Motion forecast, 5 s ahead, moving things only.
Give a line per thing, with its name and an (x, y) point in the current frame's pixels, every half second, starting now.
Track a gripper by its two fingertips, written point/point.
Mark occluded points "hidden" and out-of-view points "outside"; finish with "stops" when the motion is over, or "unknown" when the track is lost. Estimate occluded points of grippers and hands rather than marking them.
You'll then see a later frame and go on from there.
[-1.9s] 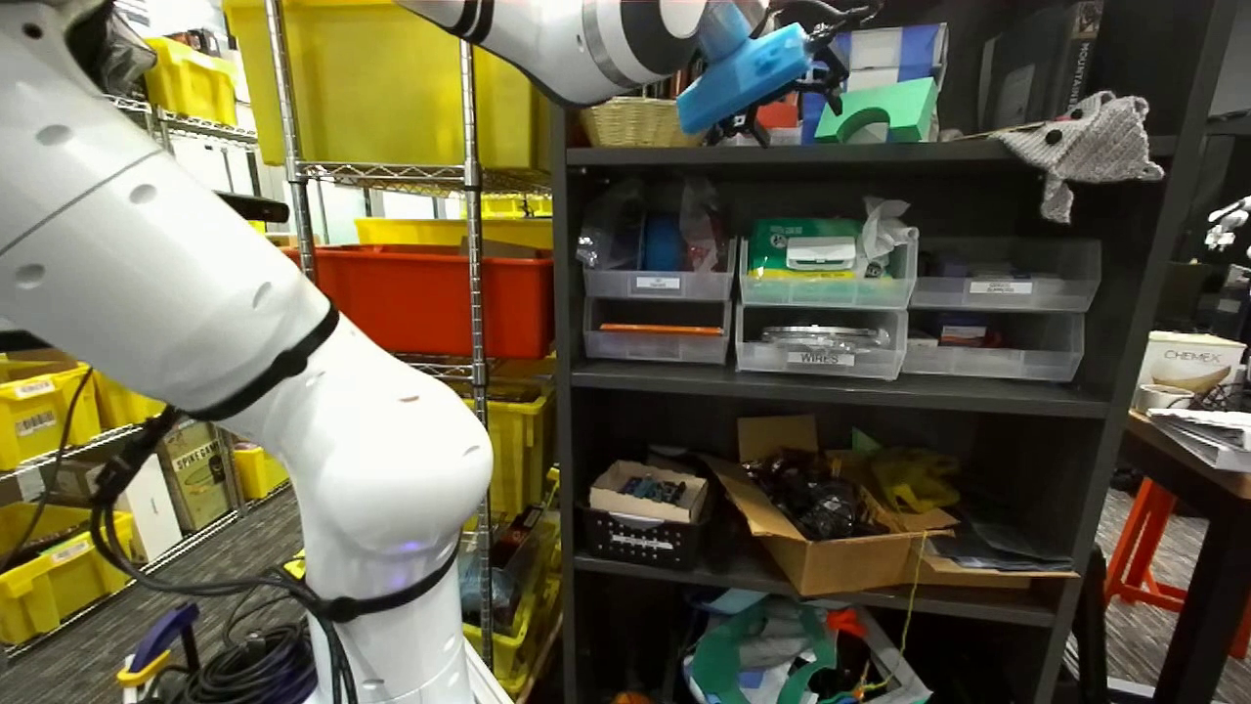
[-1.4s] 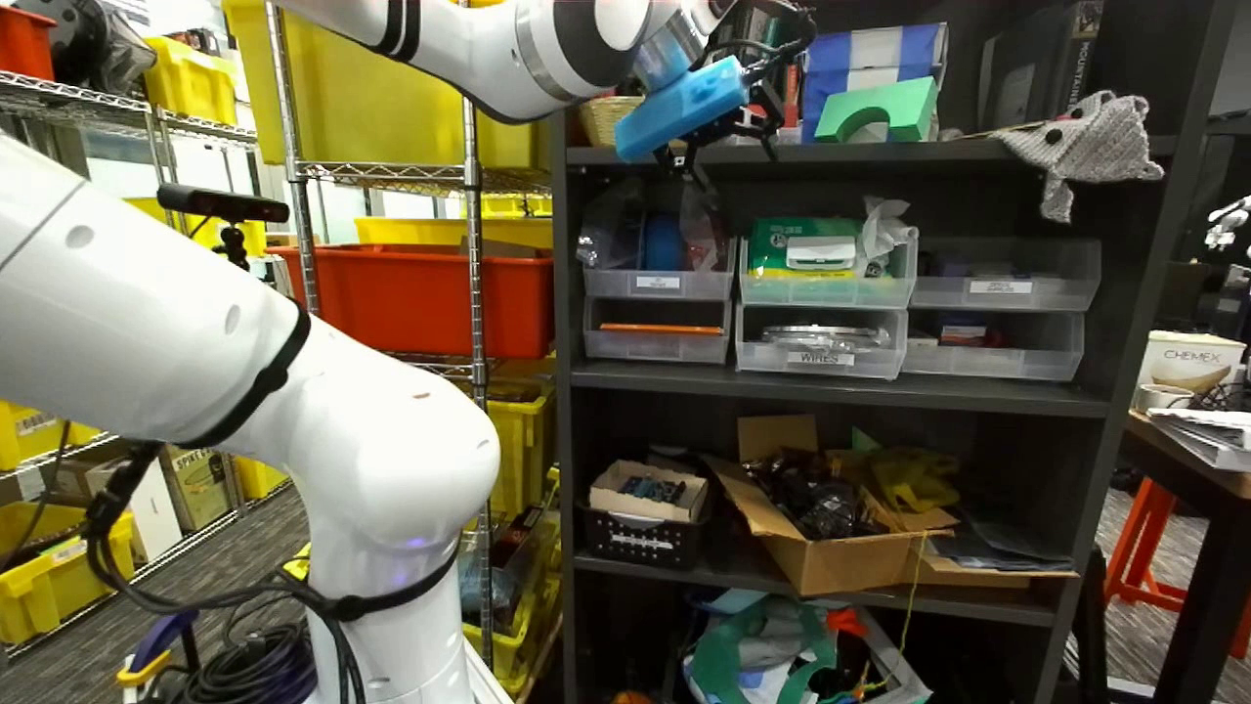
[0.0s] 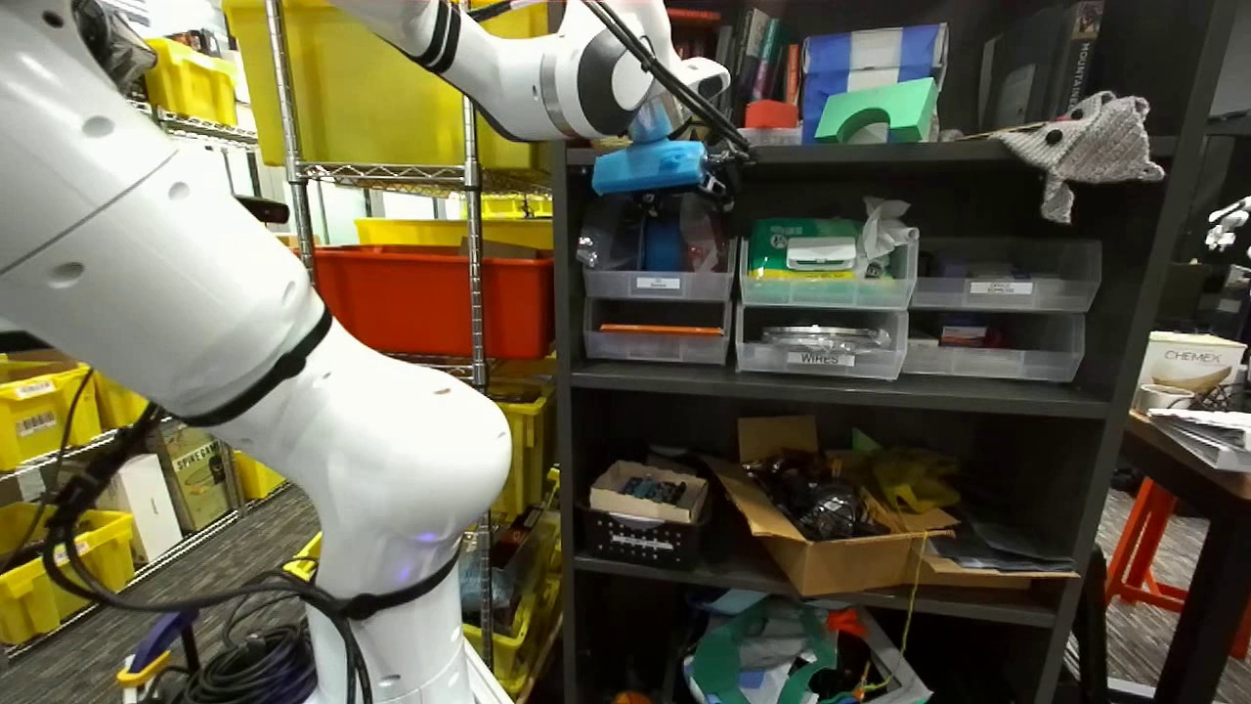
gripper: (727, 225)/(672, 228) (756, 246)/(704, 240) (784, 285)/(735, 269) (777, 278)/(729, 260) (787, 266)/(745, 240) (827, 248)/(793, 212) (852, 235)/(819, 198) (862, 233)/(827, 197) (864, 233)/(835, 193) (877, 234)/(855, 190) (870, 237)/(854, 190)

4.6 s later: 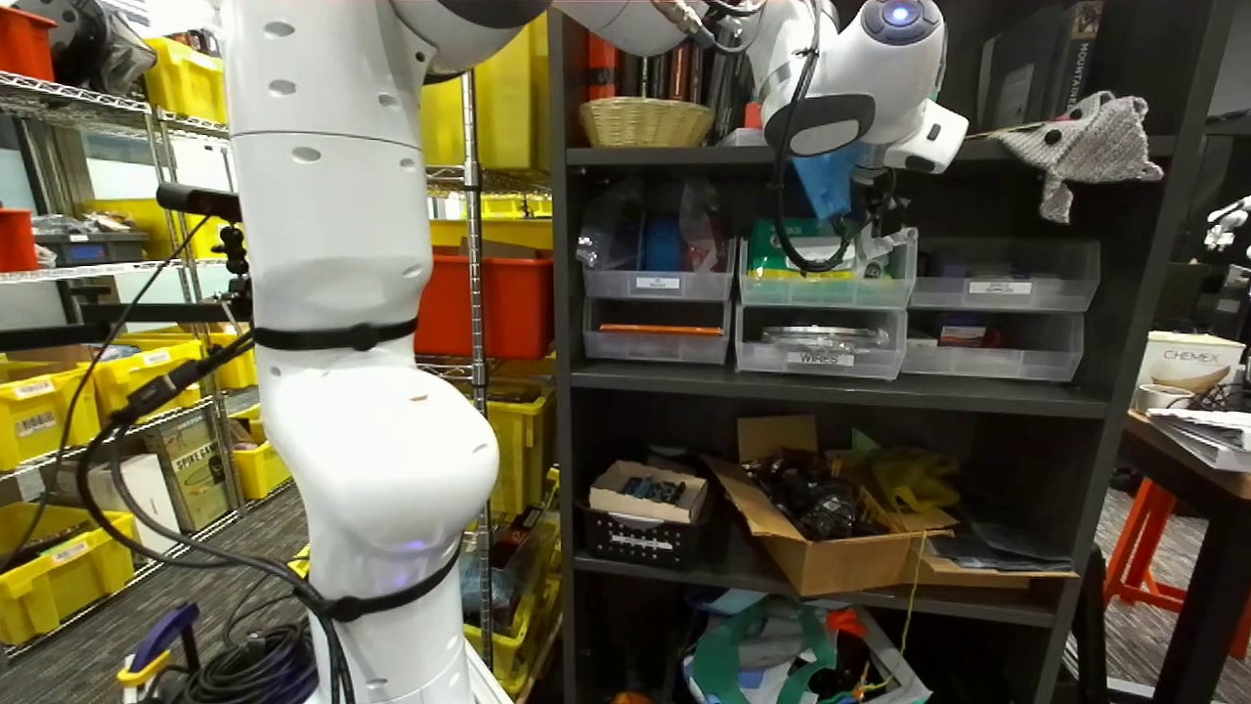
gripper: (877, 235)/(856, 190) (867, 237)/(852, 190) (857, 239)/(847, 191) (851, 241)/(843, 193) (837, 261)/(830, 215) (848, 267)/(845, 219) (858, 258)/(859, 209) (860, 257)/(863, 210) (863, 259)/(866, 212) (860, 245)/(862, 221) (863, 230)/(863, 229)

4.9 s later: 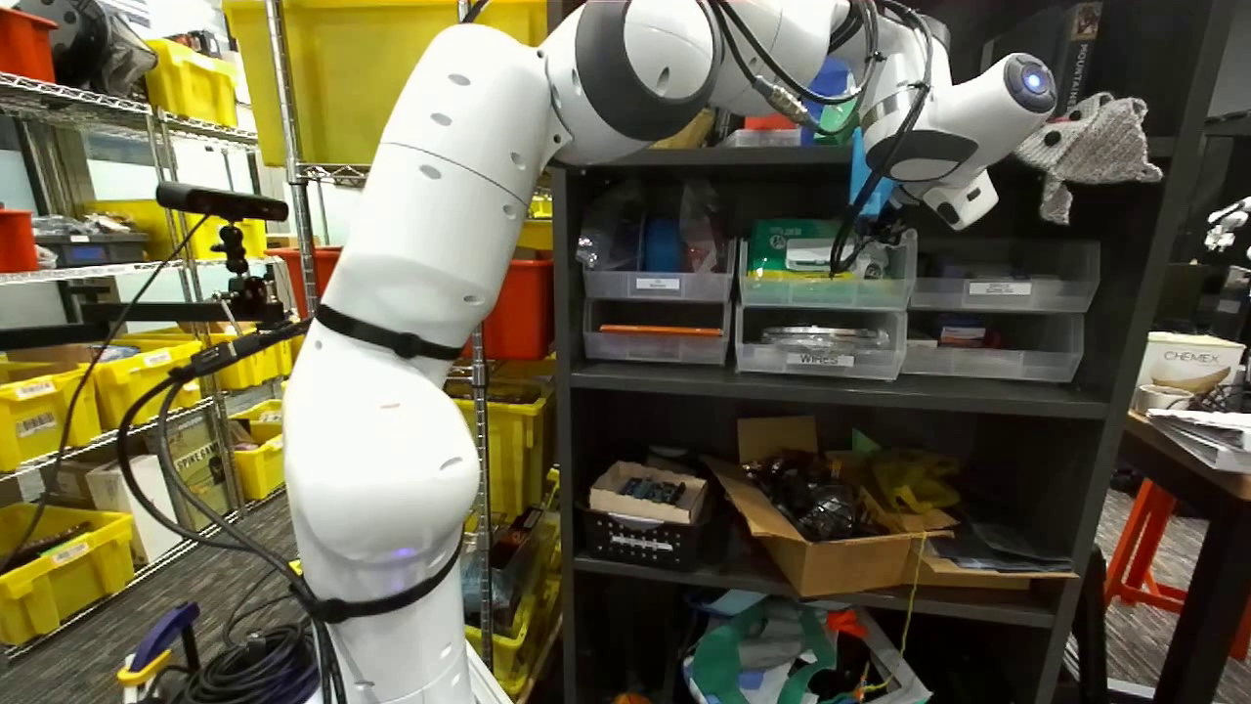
white tissue: (880, 237) (879, 236) (870, 223) (946, 261) (945, 207) (895, 139) (798, 90) (730, 44) (688, 63) (650, 61) (637, 50)
gripper: (861, 232)/(861, 228) (874, 228)/(874, 227) (906, 226)/(907, 226) (952, 161)/(952, 160) (946, 98)/(946, 97) (875, 15)/(874, 13) outside outside (646, 12)/(645, 12) (603, 5)/(602, 5) (607, 9)/(606, 9)

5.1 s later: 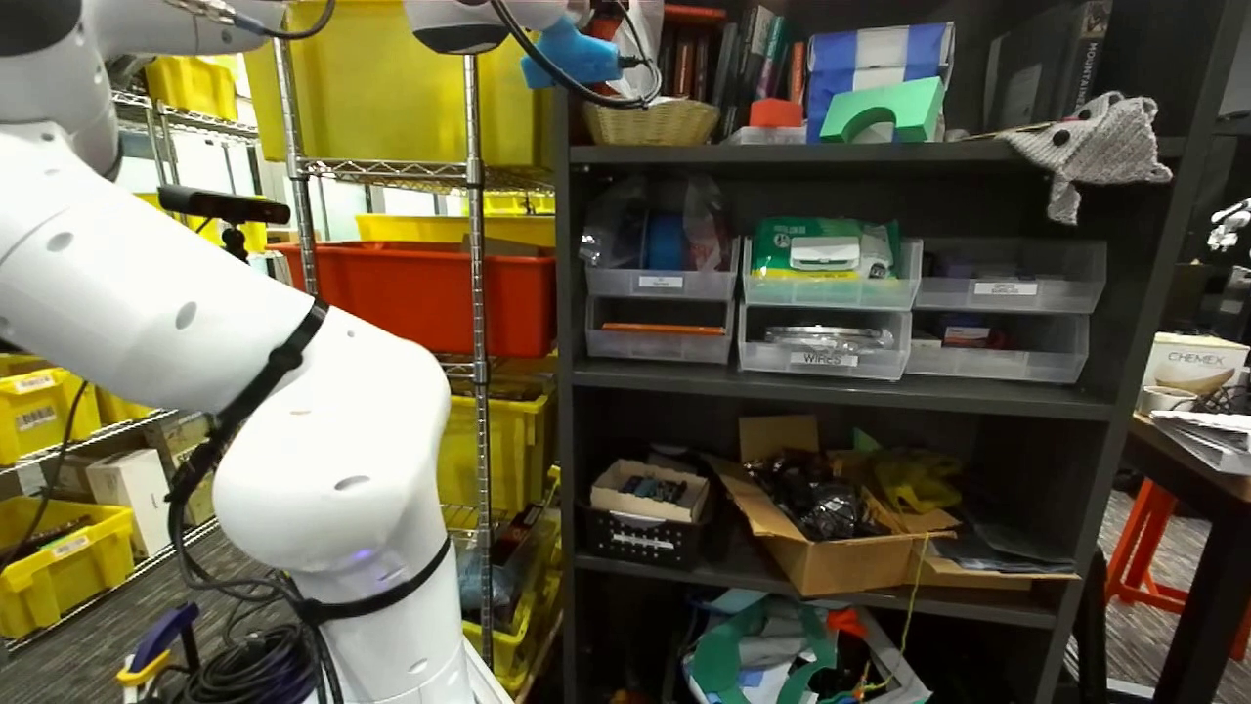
white tissue: (635, 49) (675, 66) (680, 82) (665, 82) (659, 81) (655, 83) (655, 84) stops
gripper: (612, 14)/(611, 14) (652, 59)/(652, 59) (657, 91)/(656, 91) (648, 89)/(638, 89) (657, 81)/(623, 84) (652, 77)/(605, 79) (641, 64)/(593, 66) (644, 48)/(596, 50) (681, 42)/(631, 35) (713, 98)/(666, 77) (698, 116)/(653, 89)

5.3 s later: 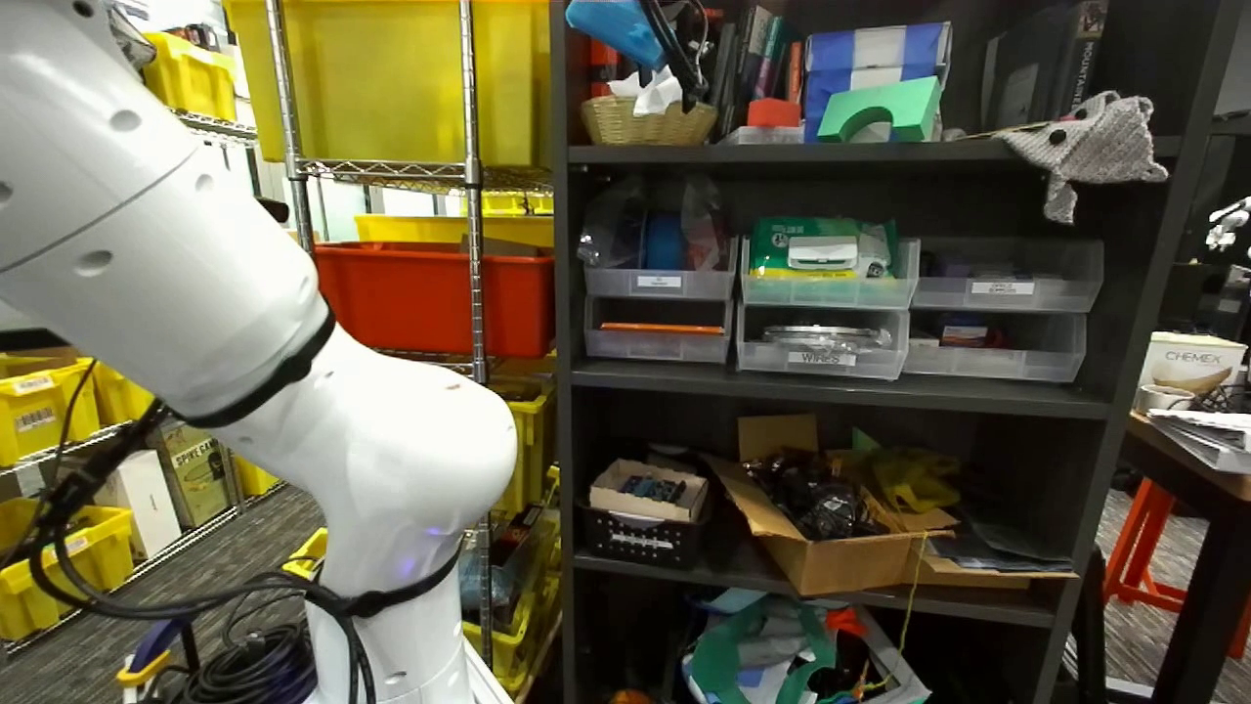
gripper: (691, 112)/(650, 89) (671, 104)/(658, 96) (647, 94)/(647, 94) (620, 87)/(620, 87) (625, 84)/(625, 84) (646, 98)/(646, 98) (653, 106)/(653, 106) (662, 103)/(642, 100) (669, 90)/(626, 83) (665, 83)/(619, 77) (664, 74)/(618, 68)

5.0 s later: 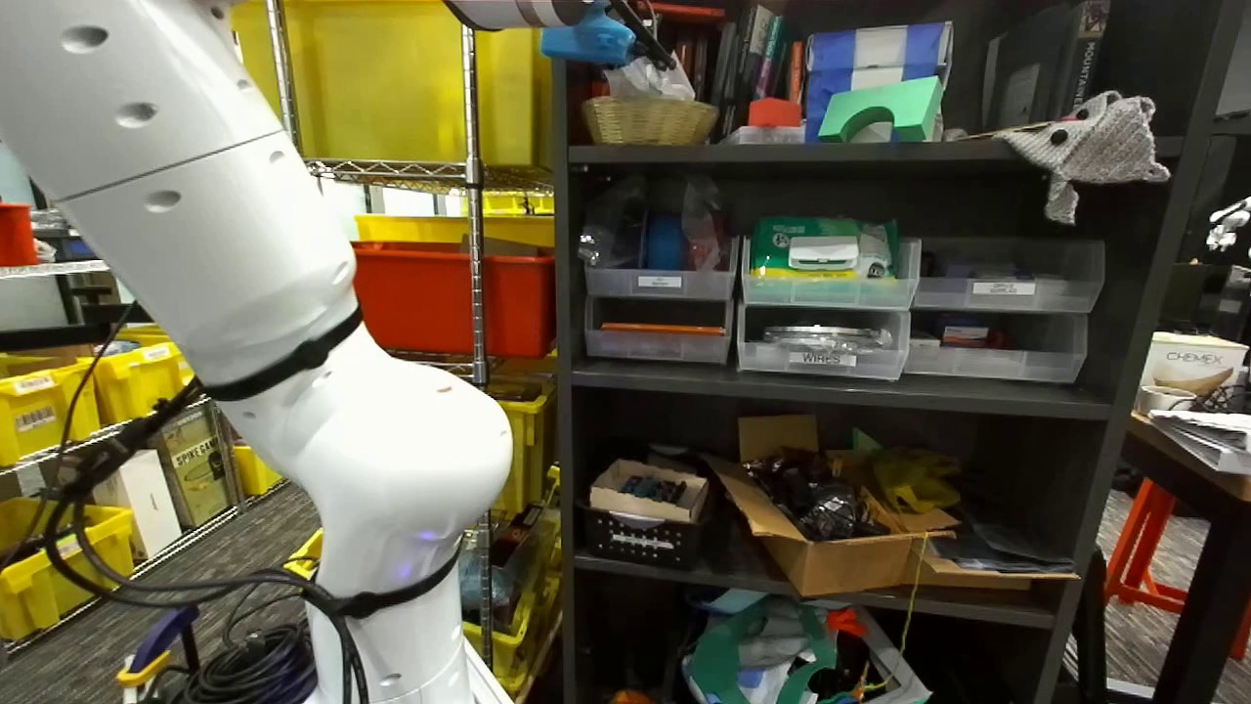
gripper: (664, 74)/(618, 68) (669, 51)/(621, 46) (680, 35)/(631, 28) (728, 20)/(678, 3) (787, 60)/(740, 34) (811, 110)/(770, 76) (815, 139)/(778, 103) (834, 171)/(802, 130) (836, 214)/(808, 175) (817, 243)/(784, 214) unknown

